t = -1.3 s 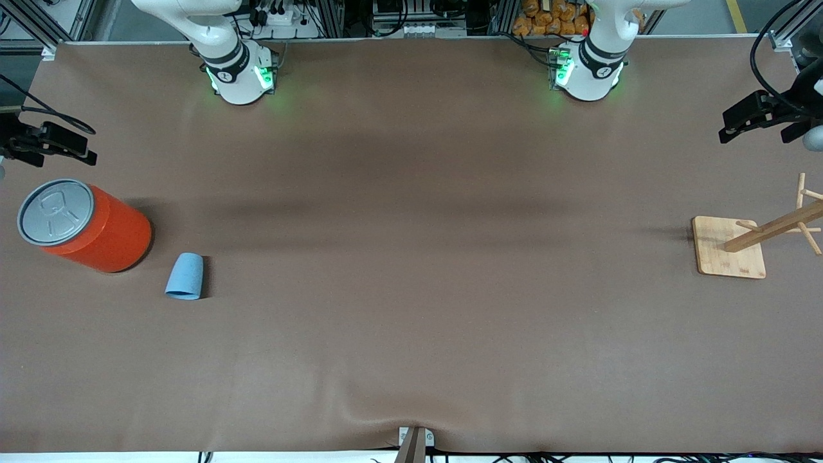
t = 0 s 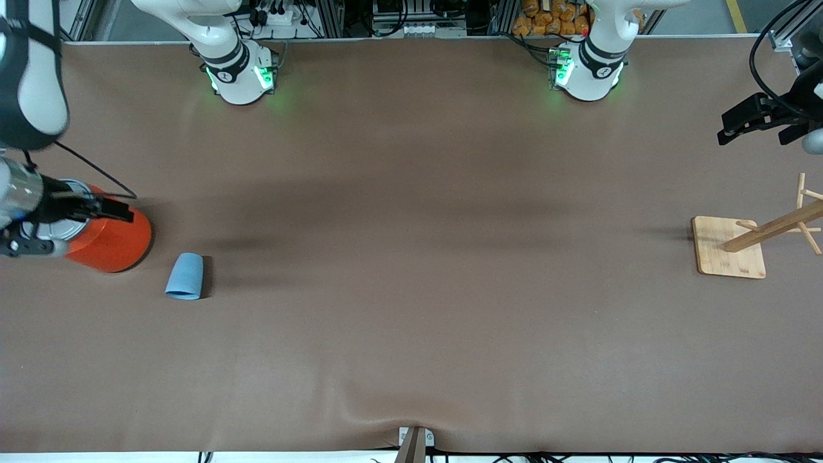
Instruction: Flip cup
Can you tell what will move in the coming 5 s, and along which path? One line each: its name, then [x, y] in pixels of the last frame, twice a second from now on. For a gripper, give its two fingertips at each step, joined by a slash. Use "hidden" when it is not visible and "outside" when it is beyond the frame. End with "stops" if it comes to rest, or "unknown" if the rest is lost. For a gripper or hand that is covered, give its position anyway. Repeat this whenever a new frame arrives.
light blue cup: [185, 277] [185, 277] [185, 277] [186, 277] [190, 277] [194, 291] [258, 285] [352, 248] [384, 238] [391, 242] [393, 244]
robot's right gripper: [87, 218]/[130, 218] [120, 260]/[159, 261] [142, 283]/[178, 282] [166, 285]/[199, 282] [177, 275]/[209, 273] [177, 292]/[202, 278] [233, 301]/[249, 273] [356, 262]/[357, 232] [390, 248]/[388, 221] stops

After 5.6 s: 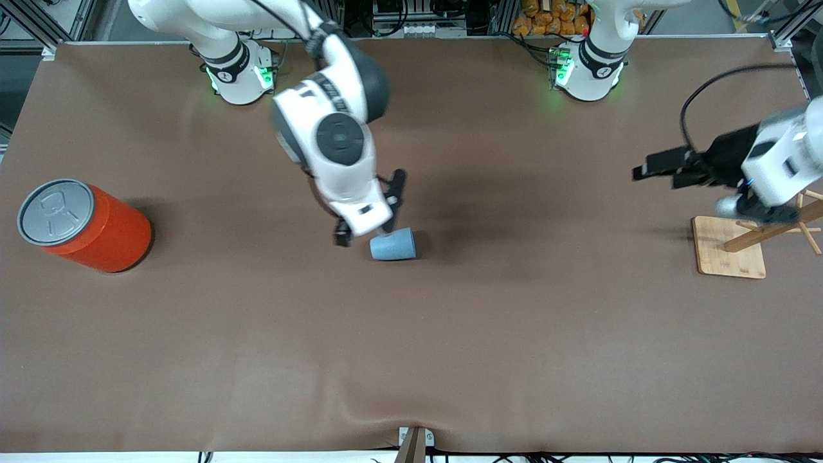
robot's left gripper: [632, 178]/[668, 184] [557, 221]/[586, 225] [488, 233]/[516, 235] [451, 234]/[475, 238] [434, 243]/[449, 248] [417, 244]/[431, 249] [403, 241]/[417, 244] [399, 245]/[412, 248] [390, 242]/[398, 244] stops
robot's right gripper: [346, 236]/[356, 198] [213, 264]/[246, 230] [78, 244]/[131, 224] [54, 210]/[106, 202] [63, 177]/[113, 175] [44, 166]/[93, 167] [19, 158]/[73, 159] stops

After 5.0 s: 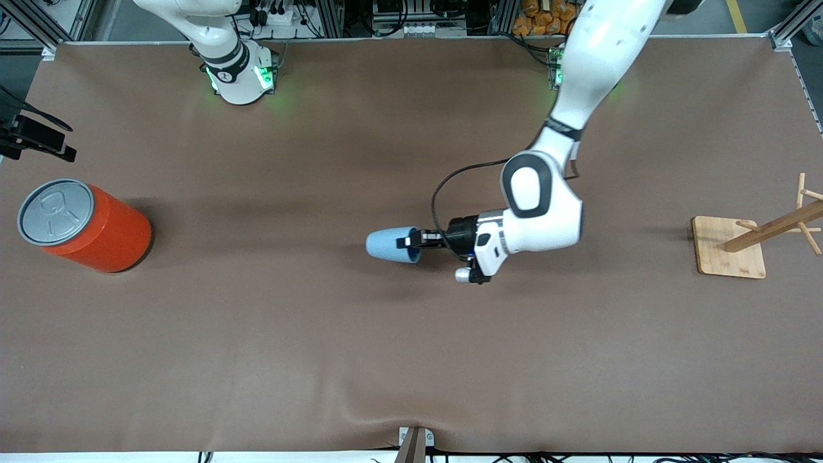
light blue cup: [393, 244] [487, 251] [576, 240] hidden hidden hidden hidden [598, 234] stops
robot's left gripper: [397, 244]/[398, 244] [482, 247]/[484, 247] [571, 236]/[573, 236] [594, 236]/[596, 237] [589, 233]/[591, 234] [579, 232]/[597, 235] [560, 231]/[597, 237] [577, 242]/[619, 246] [630, 238]/[679, 239] [684, 157]/[741, 160] [714, 137]/[773, 140]

